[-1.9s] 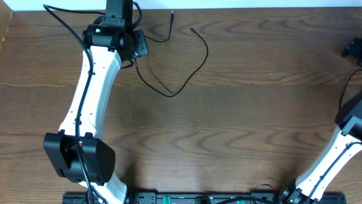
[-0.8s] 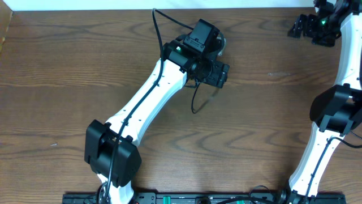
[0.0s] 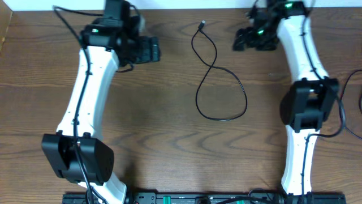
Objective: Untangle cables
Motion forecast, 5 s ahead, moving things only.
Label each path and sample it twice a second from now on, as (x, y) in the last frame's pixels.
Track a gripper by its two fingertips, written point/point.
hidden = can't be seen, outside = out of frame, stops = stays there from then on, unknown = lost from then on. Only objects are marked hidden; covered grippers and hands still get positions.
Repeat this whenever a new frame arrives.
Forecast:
thin black cable: (218, 78) (218, 79) (218, 80) (218, 90) (264, 71) (322, 66) (333, 71) (333, 75) stops
robot's left gripper: (134, 59)/(159, 54) (119, 62)/(143, 55) (118, 64)/(143, 56) (118, 64)/(143, 56) (118, 64)/(143, 56) (118, 64)/(142, 56) (122, 60)/(147, 54) (117, 51)/(144, 45) (113, 49)/(141, 44) stops
robot's right gripper: (233, 48)/(254, 48) (201, 69)/(222, 66) (201, 76)/(220, 76) (212, 84)/(212, 84) (271, 47)/(271, 47) outside (361, 45)/outside (294, 45)/(324, 47) (269, 36)/(302, 31) (283, 33)/(322, 26) (283, 33)/(322, 26)

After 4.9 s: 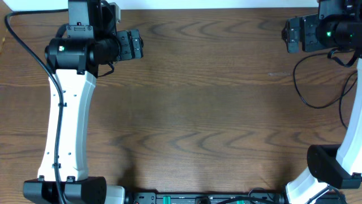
robot's left gripper: (113, 49)/(141, 44) (113, 49)/(141, 44) (113, 49)/(141, 44) (113, 49)/(141, 44) (113, 49)/(141, 44) (113, 49)/(141, 44) (113, 49)/(141, 44) (113, 49)/(141, 44) (113, 56)/(141, 50) (108, 51)/(138, 50) (102, 83)/(132, 84)
robot's right gripper: (283, 33)/(322, 26) (269, 37)/(308, 26) (270, 21)/(316, 6) (271, 53)/(310, 43) (268, 93)/(306, 84) (263, 111)/(298, 104) (258, 118)/(289, 111) stops

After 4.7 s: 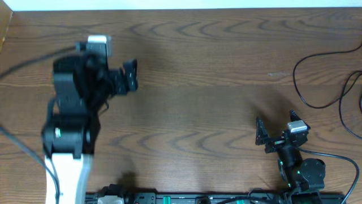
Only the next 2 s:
robot's left gripper: (104, 62)/(135, 62) (104, 98)/(132, 98) (102, 112)/(129, 111) (100, 117)/(127, 114) (99, 117)/(126, 114)

